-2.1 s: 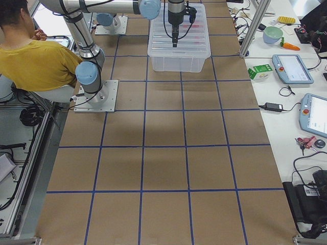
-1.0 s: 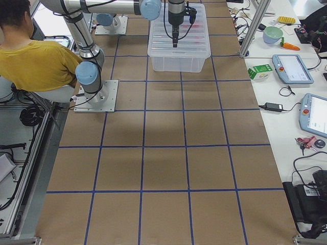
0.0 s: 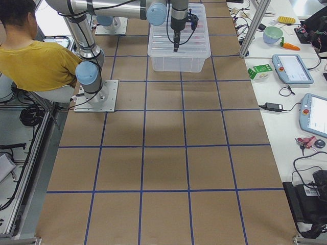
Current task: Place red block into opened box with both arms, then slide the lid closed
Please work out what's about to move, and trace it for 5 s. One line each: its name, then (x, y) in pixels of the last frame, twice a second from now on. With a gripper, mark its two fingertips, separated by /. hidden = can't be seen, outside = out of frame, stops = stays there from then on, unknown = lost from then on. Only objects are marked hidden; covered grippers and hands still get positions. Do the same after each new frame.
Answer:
clear plastic box lid: (179, 30) (179, 30) (179, 30) (179, 30) (179, 30) (180, 31) (180, 33) (180, 35) (180, 37) (180, 40) (180, 43)
robot's right gripper: (176, 41)/(175, 51) (179, 47)/(179, 57) (182, 51)/(182, 61) (182, 54)/(182, 64) (182, 56)/(182, 66) (182, 57)/(183, 67) (183, 59)/(184, 70) (184, 63)/(185, 74) (184, 65)/(186, 75) (185, 69)/(186, 79) (185, 72)/(187, 82)

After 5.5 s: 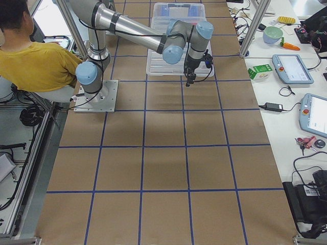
robot's left gripper: outside outside outside outside outside (176, 3)/(175, 7) (175, 9)/(175, 12) (174, 11)/(174, 13) (178, 4)/(178, 6) outside outside
robot's right gripper: (185, 75)/(187, 86) (185, 76)/(187, 87) (185, 75)/(188, 86) (183, 62)/(184, 74) (181, 49)/(181, 60) (178, 43)/(177, 53) (176, 42)/(176, 51) stops

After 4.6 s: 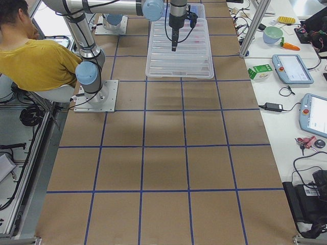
robot's left gripper: outside outside/(177, 1) (174, 11)/(174, 14) (173, 18)/(173, 21) (172, 23)/(172, 25) (171, 25)/(171, 27) (174, 18)/(174, 24) (177, 4)/(177, 10) outside outside outside
robot's right gripper: (174, 41)/(174, 51) (174, 41)/(173, 51) (174, 41)/(173, 50) (174, 41)/(173, 51) (174, 41)/(173, 51) (174, 41)/(173, 51) (174, 41)/(173, 51) (174, 41)/(173, 51) (175, 43)/(174, 52) (178, 55)/(178, 65) (182, 69)/(181, 80)

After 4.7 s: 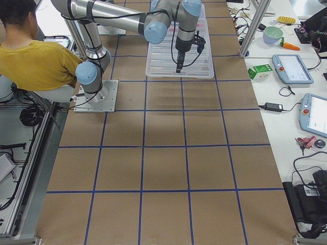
clear plastic box lid: (180, 48) (180, 48) (180, 48) (180, 48) (180, 47) (180, 43) (180, 39) (180, 35) (180, 32) stops
robot's right gripper: (180, 61)/(178, 72) (182, 73)/(181, 84) (179, 79)/(179, 90) (178, 80)/(178, 92) (179, 79)/(179, 90) (181, 74)/(182, 85) (182, 69)/(184, 80) (182, 65)/(185, 75) (182, 62)/(185, 72) (181, 60)/(185, 69) (182, 58)/(186, 67)

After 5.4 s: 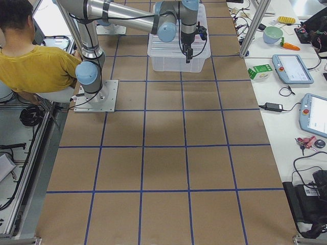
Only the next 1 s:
robot's right gripper: (184, 51)/(187, 61) (180, 37)/(181, 47) (178, 35)/(178, 45)

